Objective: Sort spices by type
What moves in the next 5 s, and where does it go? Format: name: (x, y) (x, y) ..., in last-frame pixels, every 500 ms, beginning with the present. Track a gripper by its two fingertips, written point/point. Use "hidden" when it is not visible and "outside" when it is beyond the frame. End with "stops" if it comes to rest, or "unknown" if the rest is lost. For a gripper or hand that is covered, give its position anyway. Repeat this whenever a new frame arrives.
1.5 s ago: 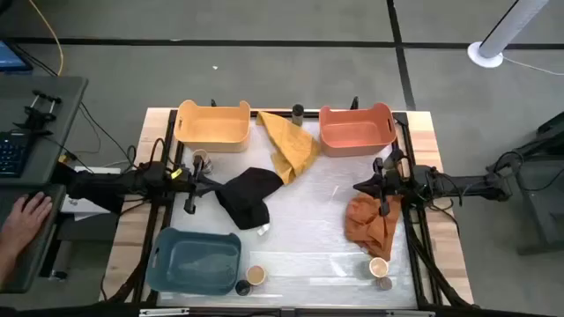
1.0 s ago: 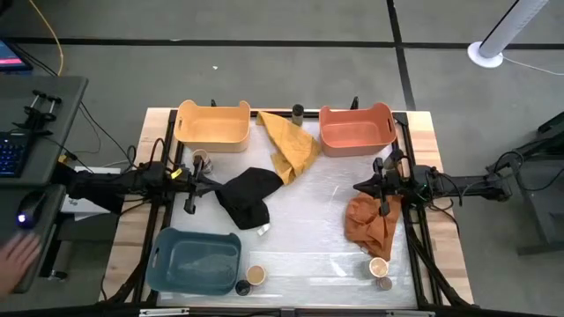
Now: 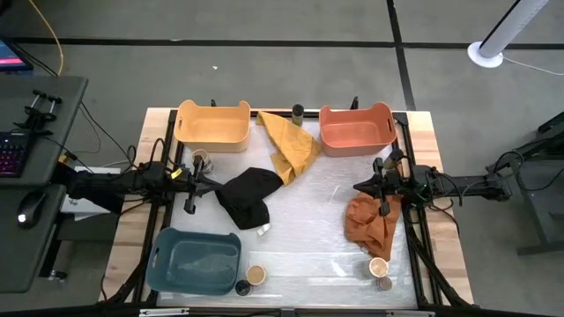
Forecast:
robot's right gripper: (353, 187)/(353, 187) (353, 187)/(353, 187) (353, 187)/(353, 187) (353, 187)/(353, 187) (353, 187)/(353, 187) (376, 161)/(376, 161) (369, 158)/(369, 157) (357, 232)/(363, 222) (384, 267)/(393, 252) (377, 268)/(387, 253) (376, 272)/(387, 253)

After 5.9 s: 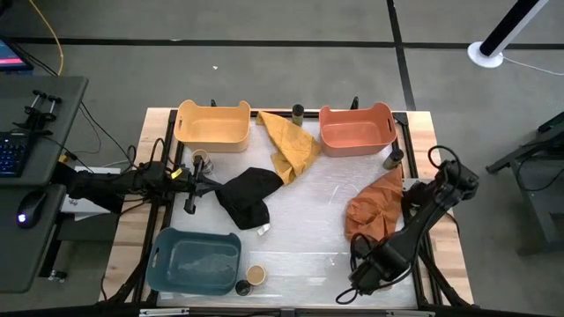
brown paper cup: hidden hidden hidden (316, 189) hidden (374, 121) (371, 124) hidden hidden hidden hidden
robot's left gripper: (222, 186)/(222, 186) (222, 186)/(222, 186) (222, 186)/(222, 186) (222, 186)/(222, 186) (222, 186)/(222, 186) (222, 186)/(222, 186) (222, 186)/(222, 186) (222, 186)/(222, 186) (222, 186)/(222, 186) (222, 186)/(222, 186) (196, 145)/(196, 145)
robot's right gripper: (373, 279)/(387, 261) (370, 278)/(385, 261) (366, 277)/(375, 262) (320, 169)/(334, 159) (356, 115)/(371, 110) (368, 125)/(382, 123) (363, 121)/(383, 121) (362, 114)/(383, 110) (330, 146)/(345, 138) (299, 153)/(311, 143) (298, 153)/(310, 144)

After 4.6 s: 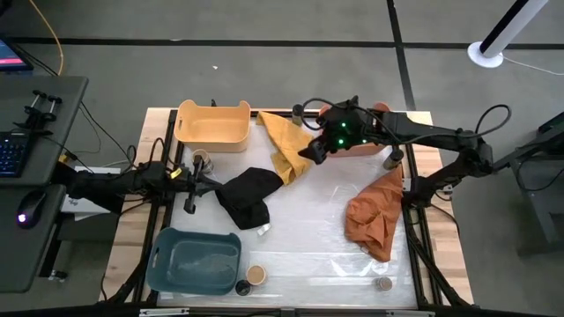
brown paper cup: (203, 162) (203, 162) (203, 162) hidden hidden (203, 162) (204, 163) (217, 167) (246, 172) (261, 174) (273, 175)
black cloth: (247, 197) (247, 197) (247, 197) (247, 197) (247, 197) (247, 197) (247, 197) (248, 198) (254, 204) (257, 208) (261, 210)
robot's left gripper: (222, 186)/(222, 186) (200, 144)/(200, 144) (220, 151)/(220, 151) (220, 154)/(220, 154) (197, 145)/(197, 145) (193, 151)/(193, 151) (198, 153)/(198, 153) (205, 159)/(205, 159) (242, 162)/(242, 162) (280, 167)/(280, 167) (264, 150)/(264, 150)

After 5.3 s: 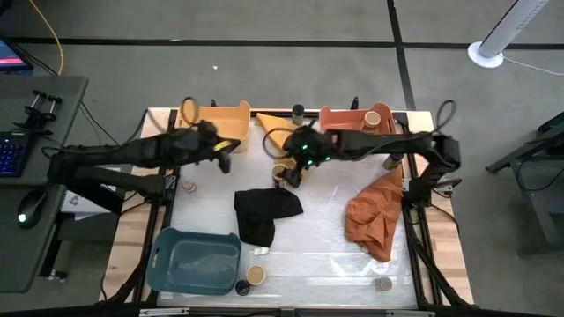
brown paper cup: (280, 175) (280, 175) (280, 175) (281, 173) (332, 144) (353, 129) (352, 127) (352, 126) (352, 126) hidden hidden
robot's left gripper: (240, 142)/(240, 142) (234, 154)/(234, 154) (235, 154)/(235, 154) (235, 153)/(235, 153) (234, 150)/(234, 150) (234, 150)/(234, 150) (234, 150)/(234, 150) (234, 149)/(234, 149) (234, 154)/(234, 154) (234, 159)/(234, 159) (234, 159)/(234, 159)
robot's right gripper: (276, 175)/(284, 157) (276, 179)/(282, 160) (274, 185)/(281, 166) (275, 174)/(282, 162) (330, 124)/(344, 115) (345, 118)/(360, 119) (344, 117)/(362, 118) (336, 99)/(354, 97) (299, 119)/(313, 111) (288, 130)/(303, 123) (287, 127)/(302, 123)

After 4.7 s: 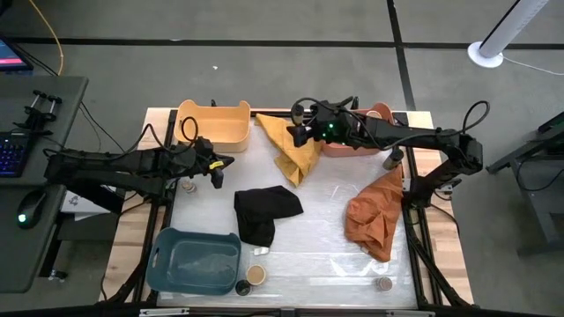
robot's left gripper: (234, 159)/(234, 159) (234, 159)/(234, 159) (248, 166)/(249, 170) (227, 169)/(233, 179) (194, 180)/(202, 189) (183, 177)/(190, 188) (185, 177)/(192, 187) (184, 180)/(191, 190) (185, 181)/(192, 190) (188, 184)/(193, 191) (192, 185)/(193, 188)
robot's right gripper: (287, 127)/(302, 122) (287, 128)/(302, 123) (292, 164)/(302, 153) (300, 190)/(308, 173) (295, 174)/(304, 157) (295, 170)/(304, 154) (295, 171)/(304, 154) (294, 171)/(303, 154) (293, 172)/(302, 156) (293, 171)/(303, 154) (298, 163)/(309, 147)

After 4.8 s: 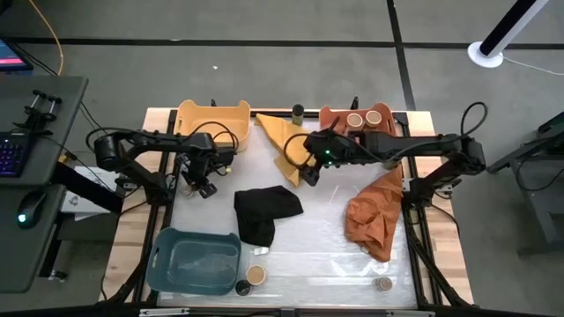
small silver-lidded spice jar: (188, 191) (188, 193) (188, 193) (188, 193) (189, 192) (189, 192) (190, 191) (212, 183) hidden hidden hidden
robot's left gripper: (190, 186)/(193, 190) (191, 179)/(194, 183) (179, 178)/(186, 189) (178, 187)/(179, 187) (182, 189)/(182, 189) (184, 189)/(184, 189) (190, 189)/(190, 189) (213, 183)/(213, 183) (249, 174)/(249, 174) (248, 167)/(250, 170) (245, 165)/(253, 178)

